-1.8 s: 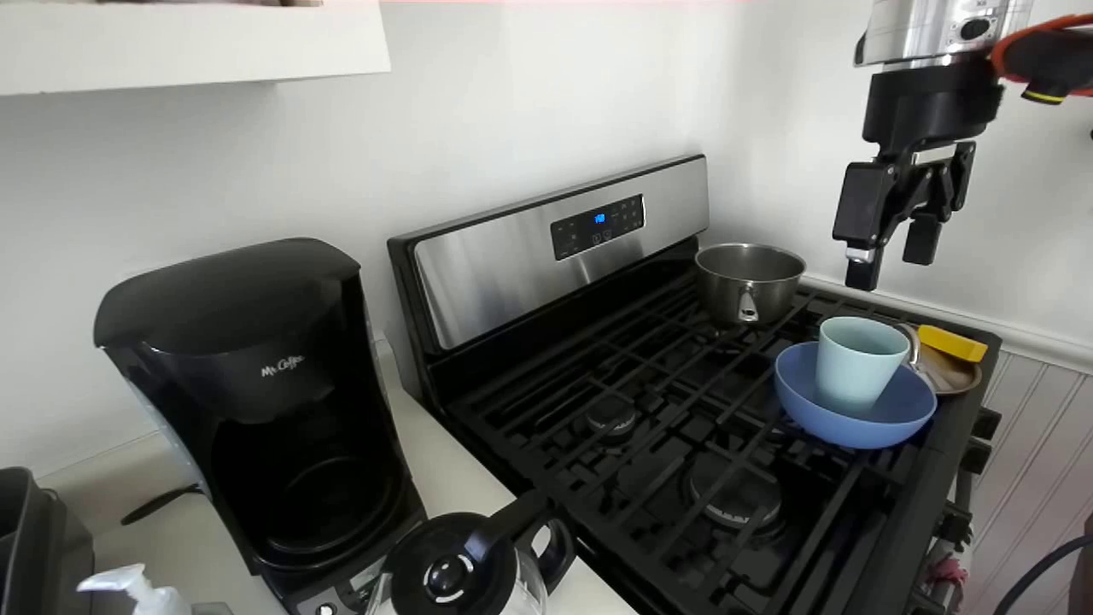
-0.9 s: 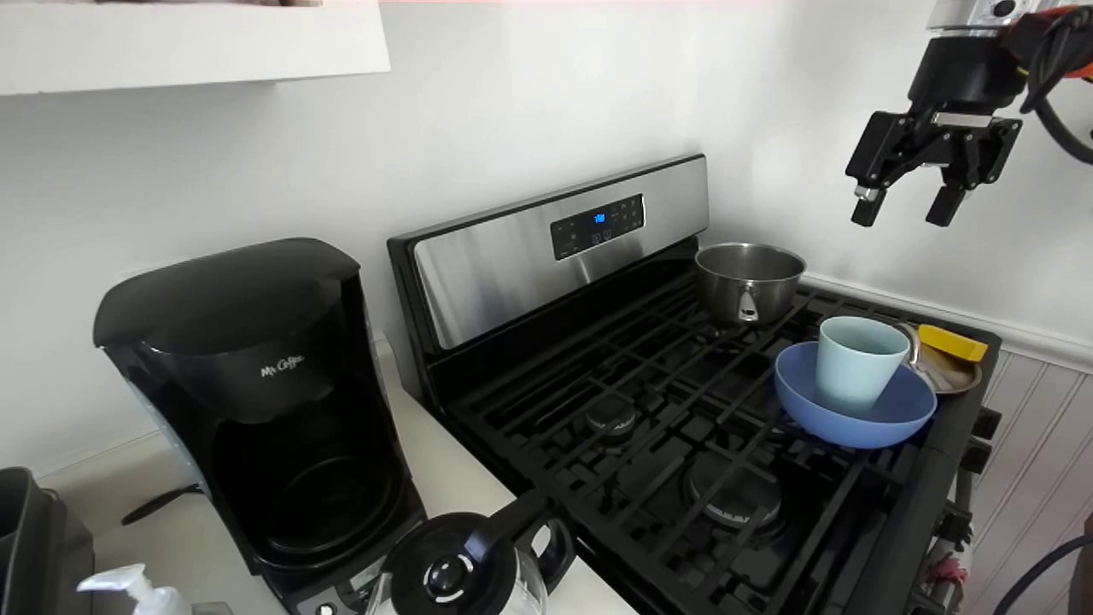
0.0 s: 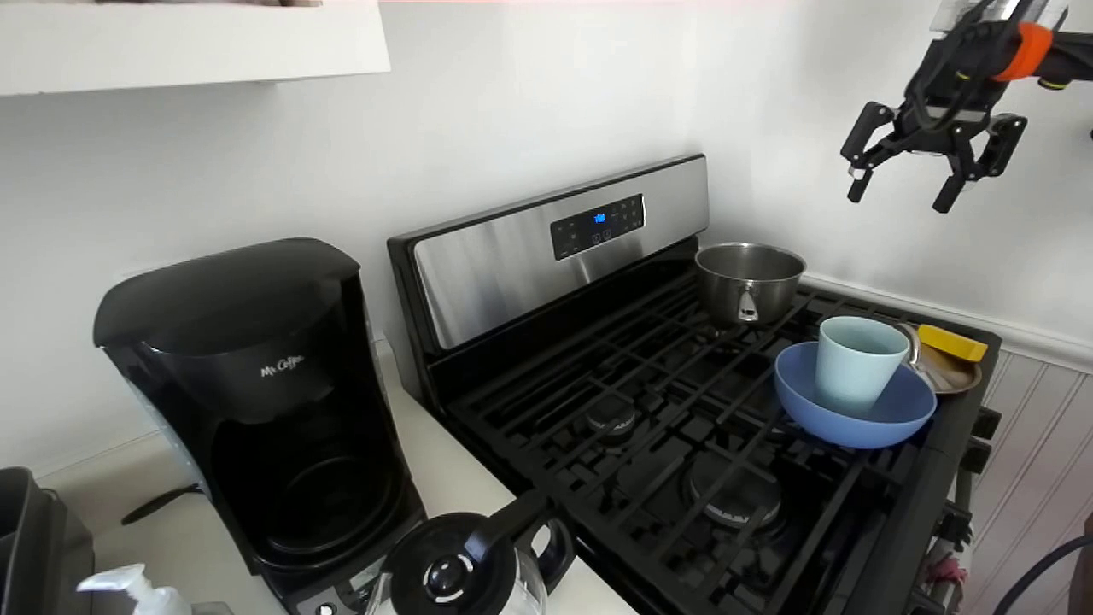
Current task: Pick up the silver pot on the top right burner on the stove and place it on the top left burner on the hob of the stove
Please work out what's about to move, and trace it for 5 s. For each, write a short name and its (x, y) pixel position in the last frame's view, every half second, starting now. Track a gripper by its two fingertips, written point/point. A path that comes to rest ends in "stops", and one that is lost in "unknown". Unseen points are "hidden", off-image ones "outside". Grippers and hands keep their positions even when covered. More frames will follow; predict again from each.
silver pot: (748, 284) (748, 284) (748, 284) (748, 284) (748, 284) (748, 284) (748, 284) (748, 284) (751, 284) (761, 285) (775, 286)
gripper: (936, 211)/(856, 202) (886, 218)/(809, 211) (856, 229)/(785, 218) (788, 274)/(726, 267) (786, 284)/(725, 279) (774, 316)/(716, 311) (758, 324)/(712, 318) (735, 331)/(718, 328) (719, 323)/(715, 322) (739, 310)/(735, 309) (752, 315)/(748, 314)

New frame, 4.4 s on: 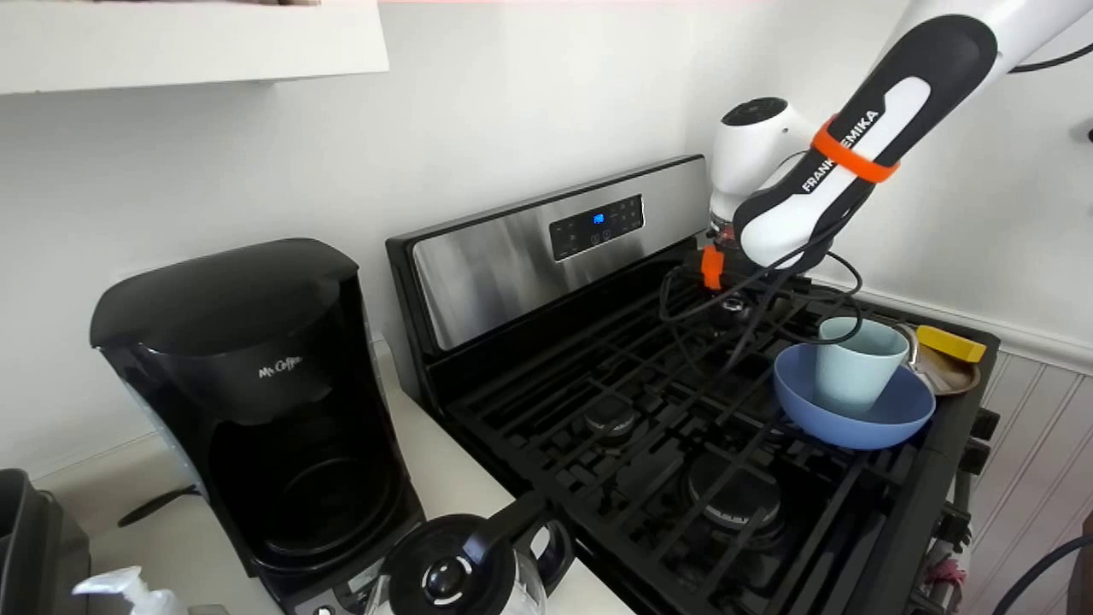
silver pot: (758, 285) (772, 286) (786, 287) (778, 266) (743, 261) (682, 285) (641, 312) (640, 326) (639, 355) (631, 379) (622, 368)
gripper: (734, 313)/(730, 312) (750, 313)/(747, 312) (754, 313)/(750, 313) (750, 293)/(746, 292) (740, 291)/(735, 291) (701, 322)/(696, 323) (673, 356)/(669, 357) (679, 382)/(674, 382) (684, 398)/(679, 399) (687, 474)/(682, 477) (693, 439)/(688, 441)

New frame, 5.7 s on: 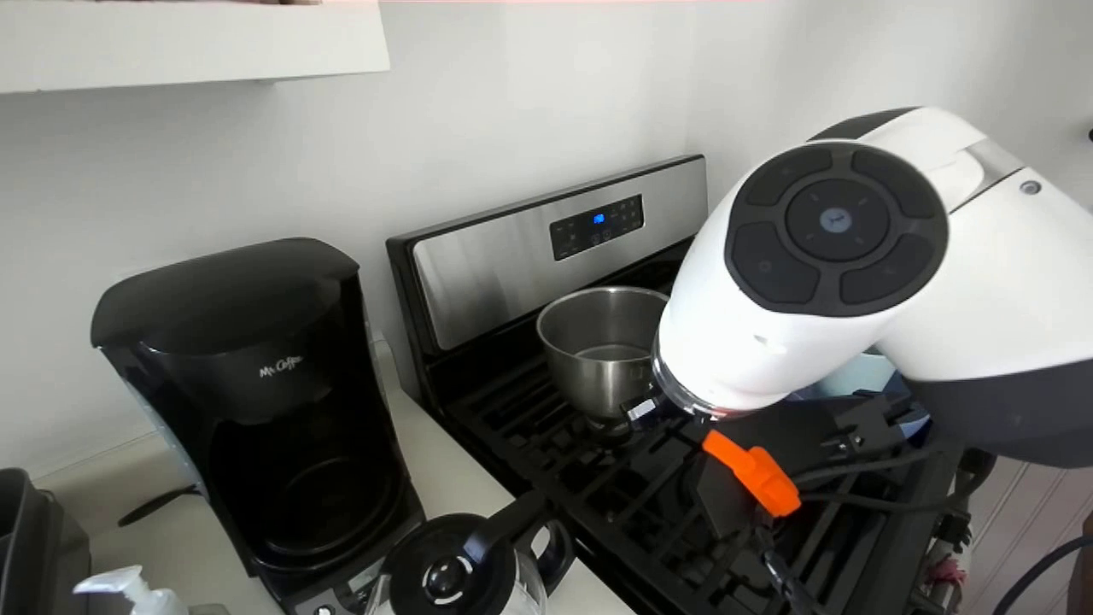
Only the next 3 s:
silver pot: (610, 354) (588, 372) (569, 388) (571, 388) (574, 388) stops
gripper: (670, 402)/(666, 404) (660, 425)/(656, 429) (642, 428)/(639, 431) (643, 418)/(639, 421) (650, 419)/(635, 432) (671, 442)/(626, 479) (702, 428)/(629, 474)

